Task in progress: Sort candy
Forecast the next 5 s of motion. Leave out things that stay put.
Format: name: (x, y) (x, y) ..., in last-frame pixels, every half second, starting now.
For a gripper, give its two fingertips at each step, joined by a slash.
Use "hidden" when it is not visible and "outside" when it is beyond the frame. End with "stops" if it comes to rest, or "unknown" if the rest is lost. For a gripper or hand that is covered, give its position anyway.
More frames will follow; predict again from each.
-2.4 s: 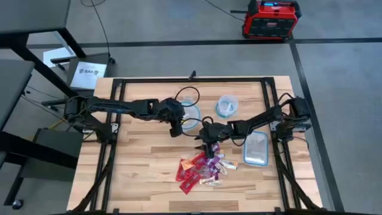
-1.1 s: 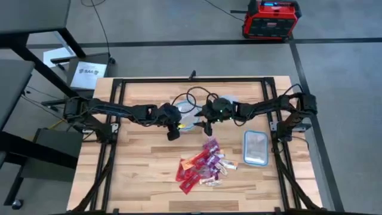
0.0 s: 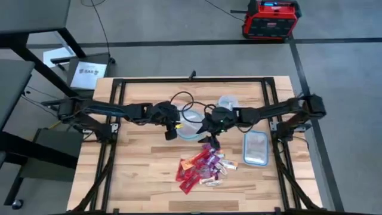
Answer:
left gripper: (181, 127)/(181, 113) (186, 129)/(186, 119) (193, 130)/(193, 119) (196, 130)/(196, 120) (196, 131)/(197, 122) (196, 132)/(197, 123) (196, 132)/(196, 122) (194, 133)/(194, 122) (186, 126)/(184, 115) (185, 129)/(183, 118) (185, 131)/(183, 120)
right gripper: (198, 142)/(196, 133) (204, 149)/(204, 140) (201, 149)/(202, 143) (195, 146)/(196, 139) (199, 145)/(197, 137) (203, 144)/(202, 135) (205, 146)/(203, 137) (206, 151)/(202, 143) (198, 138)/(197, 130) (195, 132)/(195, 125) (196, 133)/(197, 125)

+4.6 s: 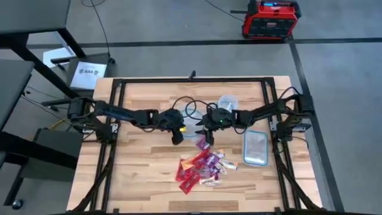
large round teal-rimmed lid: (190, 122) (189, 128) (190, 129) (193, 127) (194, 127) (194, 126) (195, 124) (195, 127) (195, 129) (194, 128) (192, 121)
left gripper: (186, 130)/(183, 119) (185, 131)/(182, 120) (186, 133)/(184, 121) (189, 134)/(186, 124) (190, 135)/(188, 125) (193, 137)/(192, 127) (195, 137)/(195, 127) (195, 141)/(194, 129) (194, 146)/(193, 133) (193, 147)/(193, 134) (184, 143)/(186, 130)
right gripper: (195, 132)/(195, 124) (197, 133)/(197, 125) (200, 130)/(201, 122) (204, 124)/(206, 116) (206, 147)/(207, 139) (200, 148)/(200, 140) (200, 151)/(198, 144) (206, 157)/(202, 149) (208, 155)/(206, 147) (201, 148)/(198, 142) (197, 133)/(193, 128)

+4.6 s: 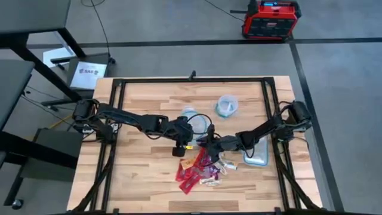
large round clear container: (193, 128) (189, 130) (186, 131) (185, 132) (185, 135) (185, 135) (186, 135) (186, 135) (188, 136) (191, 130) (184, 108)
large round teal-rimmed lid: (193, 127) (192, 119) (191, 107) (191, 86) (185, 101) (187, 108) (186, 109) stops
purple candy packet: (207, 143) (207, 143) (207, 143) (207, 143) (207, 143) (207, 143) (207, 143) (207, 143) (208, 143) (215, 143) (215, 143)
left gripper: (193, 148)/(193, 134) (182, 142)/(185, 129) (173, 137)/(178, 125) (171, 137)/(175, 125) (171, 137)/(174, 125) (170, 137)/(173, 124) (169, 136)/(169, 122) (167, 135)/(165, 120) (165, 134)/(162, 117) stops
right gripper: (199, 146)/(196, 140) (196, 130)/(193, 125) (194, 111)/(190, 107) (191, 88)/(190, 85) (189, 88)/(187, 86) (194, 97)/(192, 93) (194, 107)/(192, 103) (194, 117)/(192, 112) (195, 125)/(193, 121) (194, 121)/(193, 118) (191, 99)/(189, 95)

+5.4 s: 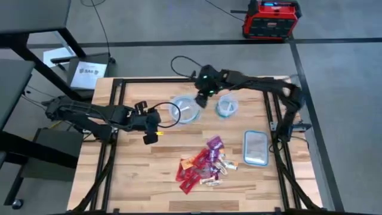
rectangular container with blue-rimmed lid: (255, 148) (247, 149) (239, 150) (231, 150) (226, 150) (222, 148) (217, 146) (216, 146) (216, 148) (215, 150) (214, 151)
purple candy packet: (215, 143) (214, 143) (214, 143) (209, 142) (201, 142) (198, 143) (193, 144) stops
red candy packet: (190, 183) (190, 183) (190, 183) (189, 183) (189, 183) (189, 183) (187, 186) (186, 187) (185, 188) (184, 189) (182, 190)
red candy packet: (201, 159) (201, 159) (200, 158) (199, 158) (197, 159) (196, 161) (195, 165) (195, 165) (194, 167) (193, 168) (193, 170)
purple candy packet: (213, 155) (213, 155) (213, 155) (211, 156) (209, 157) (209, 160) (210, 165) (210, 166) (210, 168) (210, 171) (209, 174)
white and orange candy bar: (229, 164) (228, 166) (227, 168) (226, 170) (224, 171) (225, 171) (226, 172) (226, 173) (225, 175) (224, 178) (223, 180)
white wrapped candy: (214, 183) (214, 183) (214, 183) (213, 184) (213, 186) (213, 186) (212, 188) (212, 188) (213, 190) (214, 193) (214, 196)
left gripper: (164, 133)/(161, 116) (172, 140)/(170, 124) (181, 146)/(179, 132) (192, 148)/(191, 136) (205, 145)/(206, 136) (215, 147)/(215, 137) (215, 146)/(214, 136) (215, 147)/(213, 137) (214, 149)/(214, 139) (214, 150)/(216, 141) (214, 151)/(217, 143)
right gripper: (199, 97)/(195, 90) (209, 117)/(207, 109) (219, 137)/(219, 129) (226, 149)/(227, 140) (228, 153)/(229, 143) (230, 154)/(231, 144) (225, 164)/(233, 148) (226, 169)/(230, 158) (225, 169)/(228, 159) (222, 167)/(227, 158) (220, 165)/(226, 157)

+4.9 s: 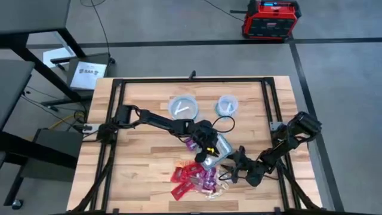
purple candy packet: (192, 143) (192, 142) (188, 136) (187, 133) (187, 132) (186, 131) (186, 131) hidden hidden hidden hidden
left gripper: (214, 151)/(217, 143) (212, 149)/(216, 141) (213, 148)/(215, 139) (217, 154)/(219, 142) (221, 161)/(222, 146) (220, 162)/(221, 149) (219, 159)/(220, 146) (223, 157)/(224, 142) (217, 160)/(217, 143) (202, 151)/(202, 137) (200, 151)/(198, 139)
right gripper: (220, 165)/(226, 156) (218, 165)/(223, 157) (215, 168)/(217, 160) (218, 167)/(221, 159) (223, 165)/(226, 158) (223, 167)/(226, 159) (224, 172)/(223, 164) (226, 170)/(225, 163) (227, 169)/(225, 162) (223, 162)/(223, 156) (222, 155)/(223, 149)

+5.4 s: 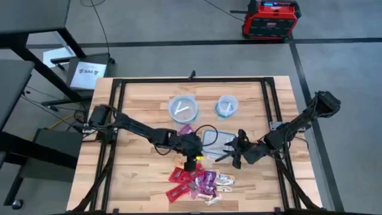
rectangular container with blue-rimmed lid: (218, 145) (227, 146) (230, 150) (227, 149) (224, 148) (222, 145) (222, 143) stops
left gripper: (203, 158)/(202, 146) (207, 143)/(204, 134) (211, 148)/(215, 145) (213, 150)/(216, 146) (215, 153)/(216, 147) (216, 154)/(216, 147) (216, 152)/(217, 145) (217, 151)/(219, 146) (219, 151)/(221, 146) stops
right gripper: (223, 150)/(224, 144) (223, 158)/(224, 152) (235, 161)/(236, 154) (230, 166)/(232, 160) (226, 171)/(228, 165) (226, 170)/(228, 165) (231, 168)/(233, 161) (233, 173)/(234, 166) (233, 175)/(234, 168) (229, 173)/(231, 164) (227, 168)/(230, 159)

